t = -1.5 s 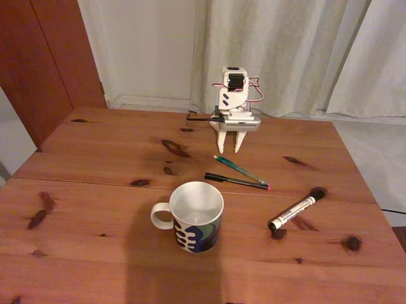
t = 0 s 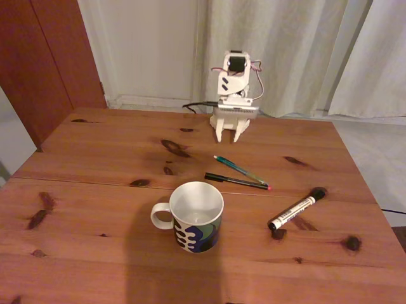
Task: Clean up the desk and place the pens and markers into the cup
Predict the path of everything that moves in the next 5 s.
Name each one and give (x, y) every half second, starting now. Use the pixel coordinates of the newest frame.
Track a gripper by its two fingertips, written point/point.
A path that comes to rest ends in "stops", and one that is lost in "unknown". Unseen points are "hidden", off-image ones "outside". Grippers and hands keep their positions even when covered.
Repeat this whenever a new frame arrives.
white marker with black cap: (297, 210) (297, 210) (297, 210) (297, 210) (297, 210) (297, 210) (297, 210) (298, 211) (304, 219) (307, 224) (304, 212)
gripper: (233, 144)/(224, 143) (242, 163)/(231, 161) (297, 168)/(284, 168) (301, 171)/(294, 172) (286, 176)/(279, 175) (299, 180)/(293, 179) (309, 195)/(304, 193) (324, 211)/(309, 206) (320, 217)/(306, 212) (317, 218)/(313, 217) (327, 223)/(323, 222)

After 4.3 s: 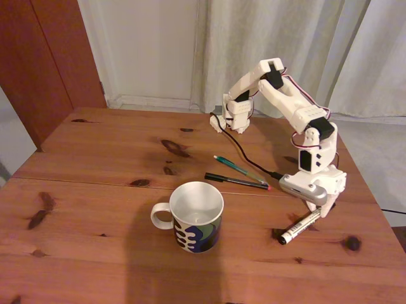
white marker with black cap: (307, 224) (305, 219) (303, 203) (286, 158) (253, 131) (222, 134) (219, 171) (219, 181) (217, 186) (212, 202) (210, 209)
gripper: (318, 217)/(315, 216) (323, 223)/(319, 221) (328, 211)/(323, 211) (309, 158)/(305, 160) (268, 130)/(268, 133) (225, 129)/(228, 132) (221, 165)/(225, 168) (221, 175)/(224, 178) (221, 176)/(226, 180) (221, 175)/(226, 179) (253, 134)/(254, 140)

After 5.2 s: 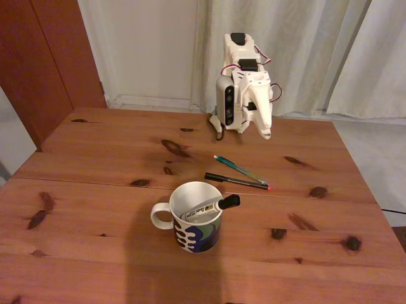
gripper: (269, 130)/(267, 136) (274, 118)/(268, 122) (271, 137)/(264, 138) (259, 144)/(252, 144) (252, 133)/(246, 133) (251, 129)/(248, 131) (252, 137)/(251, 139) (259, 162)/(258, 161) (260, 170)/(259, 168) (260, 179)/(259, 177) (264, 190)/(263, 187)

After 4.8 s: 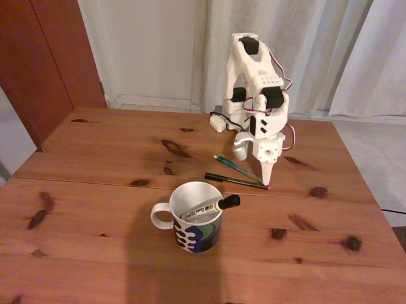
black pen with red ends: (237, 182) (237, 182) (237, 182) (237, 182) (237, 182) (237, 182) (237, 182) (238, 182) (238, 177) (236, 165) (232, 147)
translucent teal pen: (240, 170) (240, 170) (240, 170) (240, 170) (240, 170) (240, 170) (240, 169) (240, 164) stops
gripper: (266, 186)/(265, 183) (261, 192)/(260, 189) (259, 192)/(258, 189) (245, 182)/(244, 179) (235, 177)/(235, 173) (230, 182)/(230, 178) (231, 183)/(230, 179) (230, 180)/(230, 179) (230, 180)/(230, 179) (228, 173)/(227, 172) (223, 154)/(222, 154)

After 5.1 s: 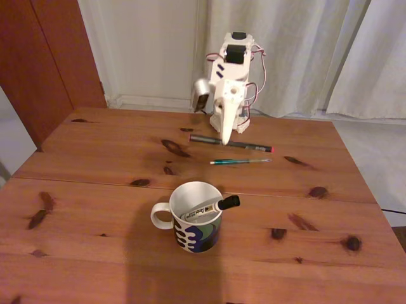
black pen with red ends: (231, 143) (219, 128) (225, 110) (210, 123) (195, 137) (181, 153) (175, 170) (177, 188) (185, 211) stops
gripper: (224, 148)/(223, 149) (218, 131)/(216, 132) (224, 114)/(222, 115) (225, 136)/(222, 137) (197, 139)/(194, 139) (180, 155)/(177, 155) (176, 177)/(174, 176) (170, 180)/(164, 179) (176, 185)/(168, 183) (193, 157)/(187, 157) (202, 161)/(200, 160)

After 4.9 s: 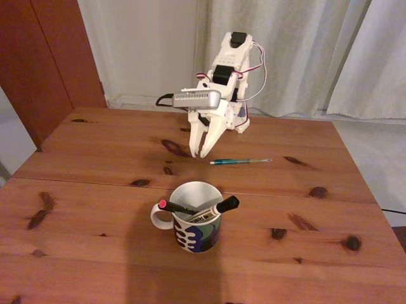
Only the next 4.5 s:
gripper: (199, 158)/(195, 158) (205, 166)/(205, 166) (204, 161)/(204, 161) (218, 144)/(218, 144) (234, 125)/(234, 125) (240, 144)/(240, 144) (239, 154)/(239, 154) (238, 162)/(238, 162) (237, 162)/(235, 158) (236, 161)/(234, 156)

